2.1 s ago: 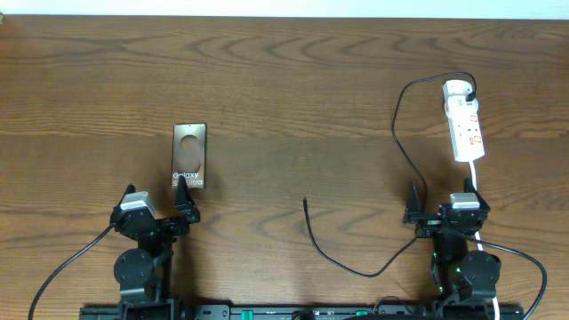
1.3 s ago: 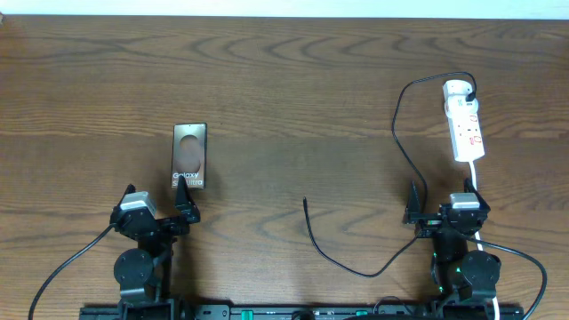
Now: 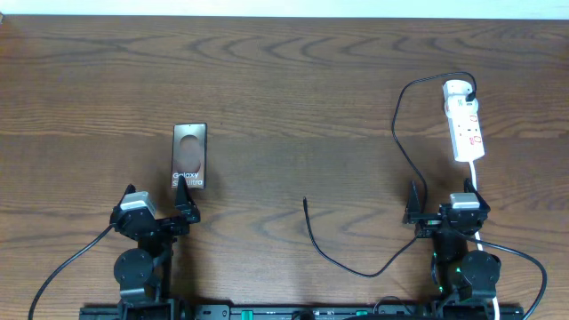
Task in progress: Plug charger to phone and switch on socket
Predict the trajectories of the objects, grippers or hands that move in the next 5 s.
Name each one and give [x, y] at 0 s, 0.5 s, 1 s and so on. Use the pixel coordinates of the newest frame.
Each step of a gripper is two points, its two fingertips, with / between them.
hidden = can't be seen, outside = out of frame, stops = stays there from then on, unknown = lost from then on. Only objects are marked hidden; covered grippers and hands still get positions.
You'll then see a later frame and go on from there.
robot's left gripper: [135, 188]/[184, 182] [135, 188]/[184, 182] [135, 188]/[184, 182] [135, 188]/[184, 182] [135, 188]/[184, 182] [139, 187]/[188, 183] [131, 154]/[184, 150] [147, 136]/[193, 129] [151, 135]/[195, 129] [151, 131]/[195, 124] [157, 141]/[198, 134]

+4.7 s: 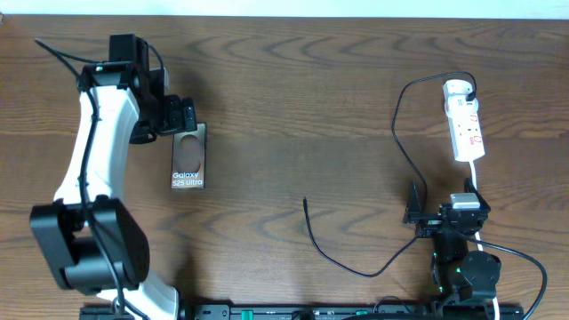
robot's left gripper: [152, 132]/[195, 125] [157, 139]/[199, 133] [167, 150]/[208, 147] [167, 158]/[207, 156] [169, 166]/[208, 163] [171, 164]/[210, 161] [172, 166]/[211, 164] [172, 167]/[211, 165] stops

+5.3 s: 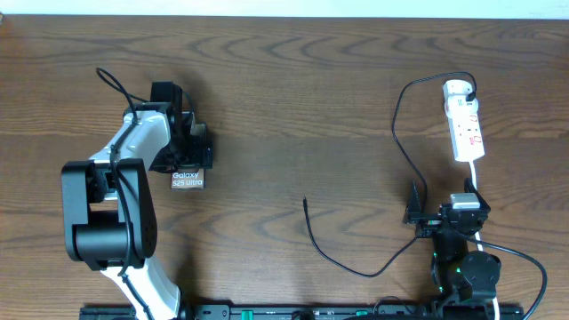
Galaxy S25 Ultra phone: [188, 156] [187, 156] [187, 156] [187, 156] [186, 156] [187, 156] [187, 156] [187, 156] [189, 154] [184, 118] [203, 118]
robot's left gripper: [169, 166]/[208, 166] [170, 166]/[207, 166] [170, 165]/[207, 166] [173, 163]/[206, 165] [175, 163]/[205, 165] [176, 163]/[204, 165] [176, 163]/[204, 165] [176, 163]/[204, 165] [178, 160]/[206, 162] [175, 127]/[206, 121] [210, 130]/[219, 100]

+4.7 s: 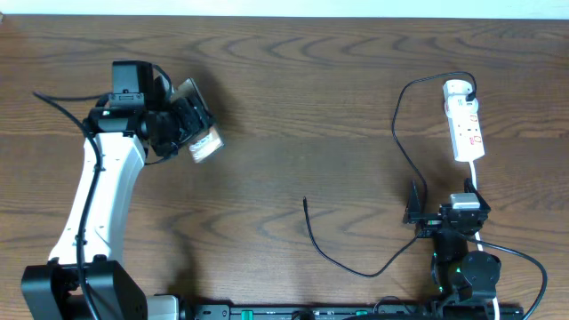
Galaxy S25 Ultra phone: [192, 121] [210, 116] [220, 110] [220, 110] [218, 124] [217, 124] [215, 125] [219, 135] [224, 143] [228, 146] [233, 148]
robot's left gripper: [189, 133]/[214, 117] [217, 131]/[217, 95] [229, 129]/[219, 93] [228, 129]/[218, 93] [230, 140]/[222, 106] [229, 141]/[221, 107] [228, 141]/[219, 107] [232, 150]/[225, 116] [232, 160]/[227, 126] [236, 162]/[232, 128] [240, 164]/[238, 130]
robot's right gripper: [413, 182]/[463, 180] [413, 182]/[463, 180] [413, 182]/[463, 180] [413, 182]/[463, 180] [413, 182]/[463, 180] [404, 182]/[454, 175] [375, 130]/[414, 114] [290, 115]/[306, 100] [275, 122]/[291, 110] [247, 139]/[273, 124] [238, 142]/[266, 131]

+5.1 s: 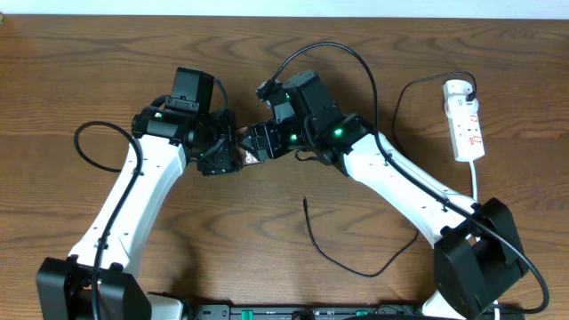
Galaxy S25 Ultra phone: [234, 148] [240, 148] [244, 149] [248, 149] [252, 156] [255, 165] [259, 152] [266, 119] [272, 82] [279, 47] [277, 25]
robot's left gripper: [242, 163]/[240, 130] [249, 162]/[247, 128] [257, 160]/[256, 125] [257, 159]/[256, 125] [256, 139]/[256, 137] [258, 142]/[258, 137] [254, 153]/[253, 122] [256, 156]/[255, 120] [251, 122]/[258, 78] [254, 75]/[266, 36] [243, 32]/outside
robot's right gripper: [240, 141]/[263, 132] [242, 140]/[262, 132] [245, 139]/[260, 133] [248, 138]/[257, 135] [254, 140]/[254, 140] [255, 139]/[255, 139] [261, 133]/[261, 133] [277, 93]/[277, 93] [308, 66]/[308, 66] [308, 31]/[308, 31] [309, 16]/[309, 16]

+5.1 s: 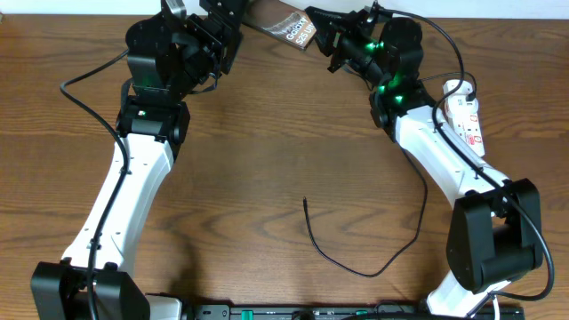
Galaxy S25 Ultra phone: [276, 20] [255, 25] [251, 27] [250, 26] [250, 26] [249, 27] [186, 28] [166, 57] [165, 65] stops
robot's left gripper: [243, 27]/outside [242, 23]/outside [240, 17]/outside [242, 12]/[244, 5] [242, 10]/[243, 8] [243, 11]/[243, 9] [177, 1]/[177, 0] [168, 48]/[168, 48] stops
robot's right gripper: [307, 13]/[307, 13] [286, 18]/[286, 18] [281, 21]/[281, 21] [281, 21]/[281, 21] [281, 21]/[281, 21] [282, 1]/[274, 43] [293, 4]/[291, 39] [293, 86]/[322, 104] [303, 163]/[345, 161] [295, 209]/[337, 204] [295, 220]/[334, 217]

